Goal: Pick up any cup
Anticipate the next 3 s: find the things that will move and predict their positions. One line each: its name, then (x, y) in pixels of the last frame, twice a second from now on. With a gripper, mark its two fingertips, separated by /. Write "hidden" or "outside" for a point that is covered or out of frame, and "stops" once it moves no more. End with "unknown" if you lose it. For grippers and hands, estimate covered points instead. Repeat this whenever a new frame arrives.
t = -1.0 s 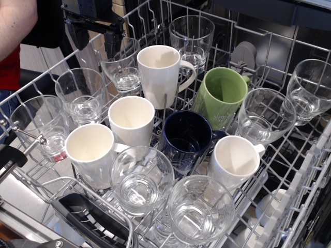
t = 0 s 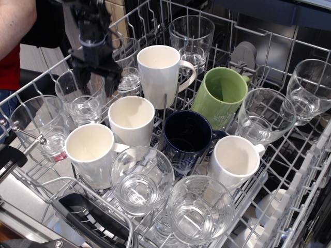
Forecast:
clear drinking glass: (82, 97) (82, 97) (82, 97) (81, 96) (92, 90) (84, 78) (72, 51)
black robot gripper: (84, 86)/(109, 96) (86, 94)/(107, 103) (93, 98)/(107, 104) (95, 97)/(104, 102) (105, 86)/(113, 89) (100, 71)/(108, 73) (90, 44)/(98, 45)

